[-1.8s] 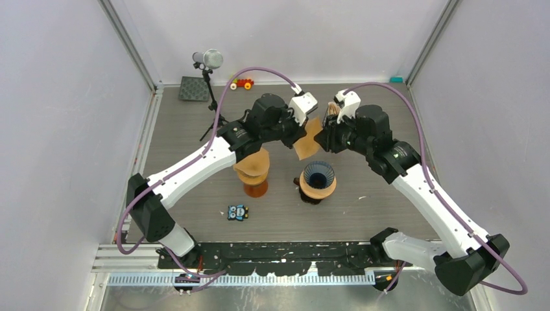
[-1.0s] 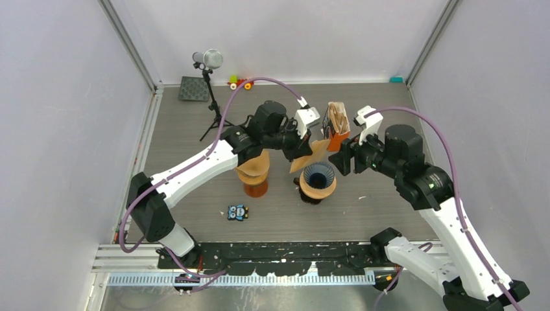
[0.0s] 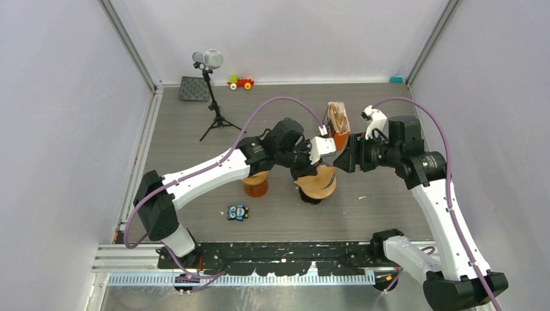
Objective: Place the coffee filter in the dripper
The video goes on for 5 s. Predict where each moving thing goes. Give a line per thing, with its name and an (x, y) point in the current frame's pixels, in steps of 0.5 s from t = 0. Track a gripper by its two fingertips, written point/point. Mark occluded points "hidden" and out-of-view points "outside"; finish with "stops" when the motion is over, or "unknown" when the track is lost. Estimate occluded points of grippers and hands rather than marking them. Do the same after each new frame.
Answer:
robot's left gripper: (317, 173)/(317, 174) (319, 173)/(320, 173) (322, 171)/(322, 171) (321, 173)/(321, 174) (322, 174)/(322, 175) (322, 175)/(322, 175) (322, 175)/(322, 176) (322, 175)/(322, 176) (320, 169)/(322, 178) (316, 161)/(320, 176) (311, 156)/(316, 173)
robot's right gripper: (335, 163)/(348, 159) (334, 164)/(347, 161) (338, 165)/(351, 163) (341, 165)/(354, 163) (337, 169)/(349, 167) (335, 168)/(346, 164) (335, 171)/(345, 166) (333, 172)/(342, 167) (332, 169)/(339, 165) stops

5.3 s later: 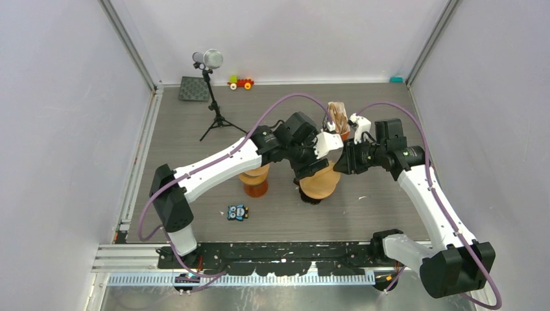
robot's left gripper: (309, 158)/(314, 175) (308, 163)/(312, 176) (311, 171)/(311, 171) (313, 173)/(313, 174) (312, 174)/(312, 174) (311, 174)/(311, 174) (311, 174)/(311, 174) (308, 167)/(309, 171) (307, 166)/(308, 169) (315, 170)/(315, 170) (310, 176)/(310, 177)

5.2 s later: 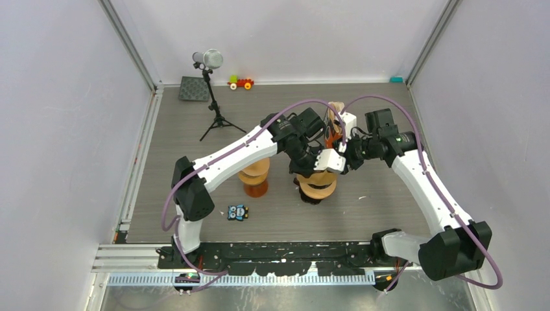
brown paper coffee filter: (318, 175) (320, 172) (323, 169) (324, 165) (324, 162) (322, 163) (321, 168) stops
robot's left gripper: (309, 177)/(309, 177) (310, 173)/(309, 175) (307, 160)/(310, 177) (305, 160)/(309, 170) (309, 166)/(309, 167) (306, 167)/(306, 168) (307, 171)/(307, 172) (308, 174)/(308, 174) (309, 171)/(309, 172) (307, 165)/(309, 174) (300, 162)/(307, 175)
robot's right gripper: (328, 170)/(336, 163) (332, 167)/(332, 166) (336, 165)/(336, 165) (337, 162)/(337, 162) (335, 163)/(339, 162) (333, 168)/(346, 165) stops

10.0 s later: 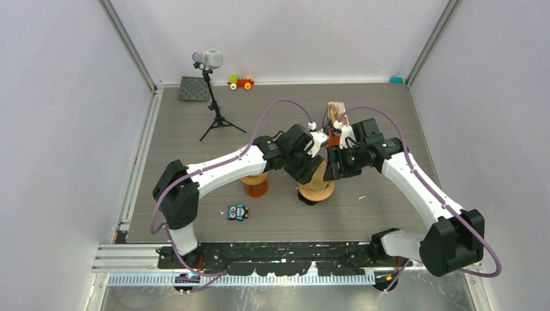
robot's right gripper: (325, 178)/(336, 176) (325, 175)/(332, 173) (325, 170)/(329, 169) (325, 167)/(328, 166) (323, 167)/(335, 163) (324, 173)/(336, 169) (325, 179)/(334, 177) (325, 179)/(331, 178) (324, 180)/(330, 178) (324, 180)/(330, 178) (323, 176)/(332, 173)

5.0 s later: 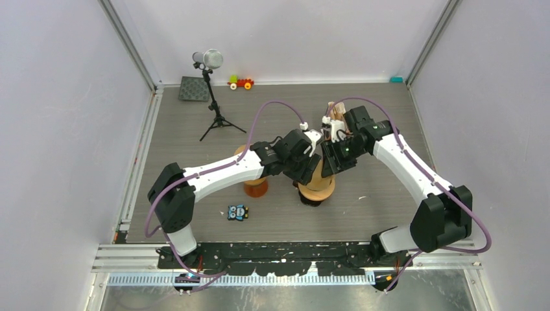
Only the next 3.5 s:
robot's left gripper: (297, 171)/(310, 179) (297, 170)/(310, 178) (300, 167)/(313, 176) (297, 152)/(311, 163) (254, 121)/(273, 130) (205, 118)/(233, 125) (185, 133)/(214, 139) (183, 132)/(213, 138)
robot's right gripper: (323, 176)/(332, 173) (326, 170)/(335, 167) (325, 169)/(334, 167) (334, 152)/(344, 150) (337, 130)/(356, 127) (338, 131)/(358, 127) (347, 130)/(369, 125) (349, 129)/(372, 125)

